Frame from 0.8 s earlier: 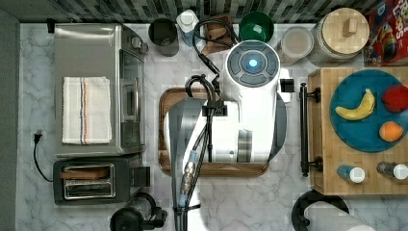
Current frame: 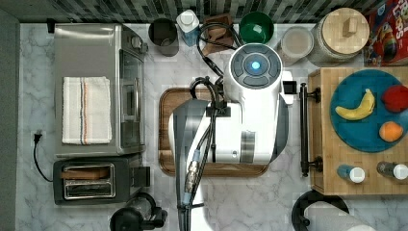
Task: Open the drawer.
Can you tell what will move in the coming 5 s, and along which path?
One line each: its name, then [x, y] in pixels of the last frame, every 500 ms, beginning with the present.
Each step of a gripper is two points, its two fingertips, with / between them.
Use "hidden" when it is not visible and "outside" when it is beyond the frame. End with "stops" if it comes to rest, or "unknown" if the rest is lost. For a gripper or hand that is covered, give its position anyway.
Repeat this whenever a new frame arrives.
wooden drawer with black handle: [354, 131] [354, 131] [354, 131] [354, 131] [354, 131] [354, 131] [354, 131] [354, 131] [354, 131] [350, 131] [335, 131]
gripper: [254, 115]/[230, 93] [255, 116]/[226, 99] [279, 112]/[247, 106] [311, 124]/[280, 117] [325, 119]/[293, 114] [319, 122]/[289, 120] [317, 134]/[289, 132] [314, 137]/[287, 135] [310, 139]/[284, 137] [308, 133]/[282, 128] [292, 125]/[267, 120]

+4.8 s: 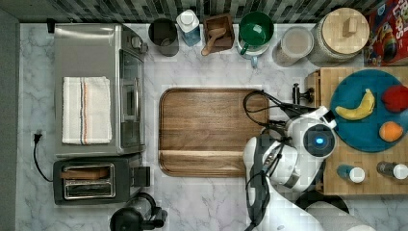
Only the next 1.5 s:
wooden drawer with black handle: [347, 131] [318, 131] [297, 131] [292, 131]
gripper: [302, 129]/[276, 124] [269, 123]/[245, 120] [241, 122]/[216, 120] [241, 123]/[216, 119]

